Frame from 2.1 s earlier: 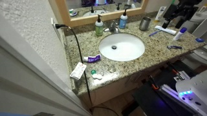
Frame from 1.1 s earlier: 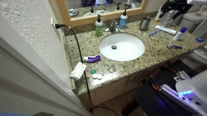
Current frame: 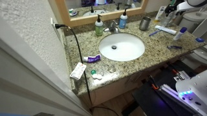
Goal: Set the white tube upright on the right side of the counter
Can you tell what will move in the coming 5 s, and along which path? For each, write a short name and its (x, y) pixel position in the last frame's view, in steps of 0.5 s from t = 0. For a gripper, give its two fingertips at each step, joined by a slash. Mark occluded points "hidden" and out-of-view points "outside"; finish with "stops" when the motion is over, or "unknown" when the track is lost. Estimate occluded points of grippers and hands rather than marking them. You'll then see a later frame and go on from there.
gripper: (179, 14)/(167, 16) (177, 13)/(165, 15) (178, 11)/(167, 17) (174, 14)/(165, 20) (168, 19)/(160, 25) (165, 22)/(158, 29) (163, 22)/(157, 28) (163, 21)/(157, 28) (162, 23)/(158, 27) (161, 26)/(160, 27) (160, 25)/(160, 25)

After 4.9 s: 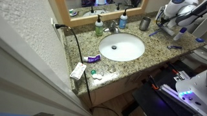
white tube: (167, 29) (165, 19) (170, 4) hidden hidden hidden hidden hidden hidden hidden hidden
gripper: (160, 26)/(160, 26) (160, 14)/(160, 14) outside outside outside outside outside outside outside outside outside

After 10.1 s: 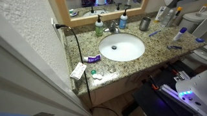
gripper: outside outside outside outside outside outside outside outside (183, 1)/(183, 1) (184, 4)/(184, 4) (185, 6)/(184, 6)

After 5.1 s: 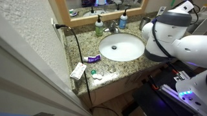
gripper: (185, 8)/(184, 8) (182, 11)/(182, 11) outside (190, 0)/(189, 0) (197, 3)/(196, 3) outside (206, 9)/(206, 9) (199, 16)/(199, 16) (200, 18)/(200, 18) (198, 20)/(197, 20) (192, 26)/(190, 27)

